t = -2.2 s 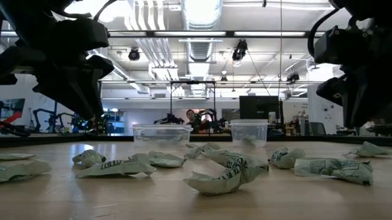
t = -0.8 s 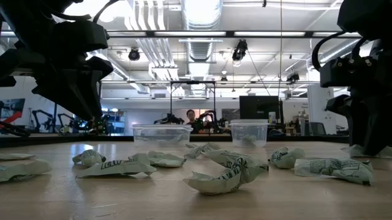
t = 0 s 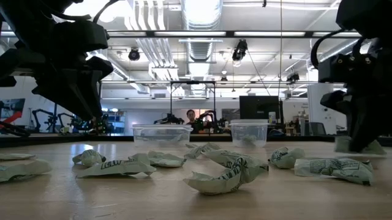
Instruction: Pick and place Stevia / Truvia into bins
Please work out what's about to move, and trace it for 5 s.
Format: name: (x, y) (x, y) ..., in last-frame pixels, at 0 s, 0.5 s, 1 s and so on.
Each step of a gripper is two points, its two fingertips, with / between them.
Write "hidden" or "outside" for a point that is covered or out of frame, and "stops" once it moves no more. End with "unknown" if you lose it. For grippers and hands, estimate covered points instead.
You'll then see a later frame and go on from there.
crumpled green sweetener packet: (360, 146) (289, 95) (259, 84) (251, 101) (247, 124) (247, 135) stops
flat green sweetener packet: (13, 156) (13, 156) (13, 156) (13, 156) (13, 156) (13, 156) (13, 156) (13, 156) (12, 156) (11, 156) (42, 139)
robot's left gripper: (100, 115)/(92, 118) (100, 115)/(92, 118) (100, 115)/(92, 118) (100, 115)/(93, 117) (100, 115)/(93, 117) (101, 114)/(94, 117) (90, 118)/(82, 118) (39, 126)/(28, 125) outside outside (8, 160)/(1, 161)
robot's right gripper: (351, 149)/(351, 149) (278, 92)/(278, 92) (254, 83)/(254, 83) (247, 106)/(247, 106) (243, 116)/(243, 115) (245, 114)/(246, 110) (255, 71)/(255, 70) (264, 54)/(262, 53) (263, 57)/(262, 56) stops

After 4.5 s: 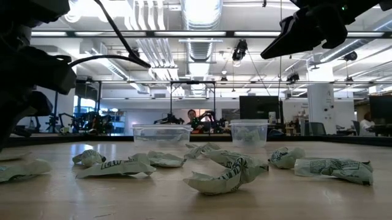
flat green sweetener packet: (11, 156) (42, 139) (72, 121) (102, 108) (125, 112) (149, 116) (161, 123) (165, 133) stops
robot's left gripper: outside (8, 160)/(1, 161) (31, 150)/(31, 150) (114, 100)/(114, 100) (146, 101)/(146, 101) (157, 110)/(157, 110) (159, 117)/(159, 120) (159, 106)/(159, 109) (157, 81)/(156, 83) (144, 67)/(142, 68) (124, 75)/(121, 76)
robot's right gripper: (263, 57)/(262, 57) (263, 57)/(262, 57) (264, 58)/(262, 57) (264, 58)/(262, 57) (263, 58)/(262, 57) (264, 58)/(263, 58) (264, 59)/(263, 59) (275, 63)/(273, 64) (264, 70)/(260, 70) (226, 104)/(223, 102) (219, 133)/(215, 129)

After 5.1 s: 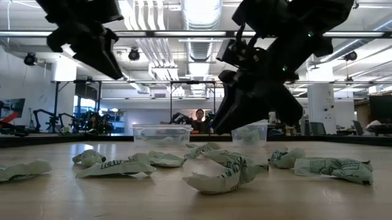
crumpled green sweetener packet: (204, 147) (204, 147) (204, 142) (203, 137) (224, 111) (245, 110) (249, 126) (249, 130) stops
robot's left gripper: (122, 76)/(119, 78) (124, 75)/(121, 76) (123, 75)/(121, 77) (123, 76)/(121, 77) (123, 76)/(121, 77) (125, 75)/(123, 76) (125, 75)/(123, 76) (127, 79)/(123, 79) (111, 115)/(102, 115) (104, 139)/(89, 140) (99, 147)/(83, 149)
robot's right gripper: (217, 132)/(214, 127) (214, 146)/(210, 141) (215, 146)/(214, 145) (212, 139)/(212, 139) (229, 108)/(229, 108) (255, 104)/(255, 104) (255, 113)/(255, 112) (255, 113)/(255, 108) (257, 95)/(255, 91) (261, 85)/(259, 82) (262, 86)/(260, 83)

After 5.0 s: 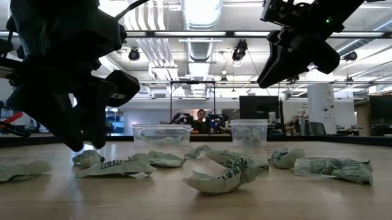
balled-up green sweetener packet: (89, 158) (92, 159) (96, 159) (142, 123) (157, 106) (155, 123) (152, 134) stops
robot's left gripper: (99, 147)/(83, 149) (93, 155)/(76, 157) (98, 156)/(95, 157) (142, 120)/(142, 120) (155, 103)/(155, 103) (155, 118)/(155, 118) (155, 117)/(155, 119) (158, 95)/(155, 98) (134, 88)/(121, 88) (37, 77)/outside (19, 120)/outside

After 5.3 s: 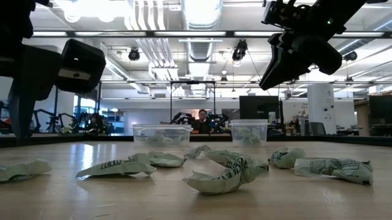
long green sweetener packet: (21, 171) (20, 172) (21, 172) (43, 154) (122, 81) (158, 81) (164, 101) (165, 117) (168, 129) (170, 135) (170, 136)
robot's left gripper: (19, 135)/outside (32, 166)/outside (28, 174)/outside (38, 161)/(37, 161) (139, 71)/(139, 71) (162, 78)/(162, 78) (166, 102)/(166, 102) (168, 115)/(168, 115) (168, 113)/(168, 116) (166, 111)/(165, 114) (163, 82)/(161, 83)
robot's right gripper: (263, 88)/(262, 86) (263, 88)/(261, 86) (263, 88)/(261, 86) (263, 87)/(261, 86) (262, 87)/(261, 86) (263, 88)/(262, 86) (263, 88)/(262, 87) (263, 89)/(262, 87) (268, 94)/(266, 93) (288, 104)/(279, 106) (298, 112)/(288, 114)

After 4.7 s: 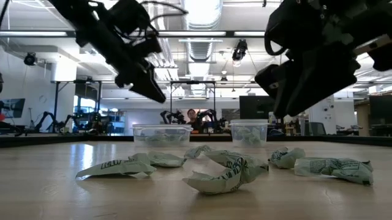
balled-up green sweetener packet: (287, 158) (287, 158) (287, 158) (287, 157) (286, 157) (280, 151) (268, 132) (252, 98) (247, 94) (248, 110) (249, 126)
robot's left gripper: (164, 99)/(163, 102) (163, 79)/(161, 80) stops
robot's right gripper: (289, 113)/(279, 115) (289, 121)/(278, 122) (290, 147)/(269, 146) (286, 150)/(270, 148) (280, 152)/(277, 152) (273, 150)/(273, 150) (266, 120)/(266, 120) (253, 75)/(253, 75) (251, 103)/(251, 103) (251, 111)/(251, 111) (250, 111)/(250, 108)

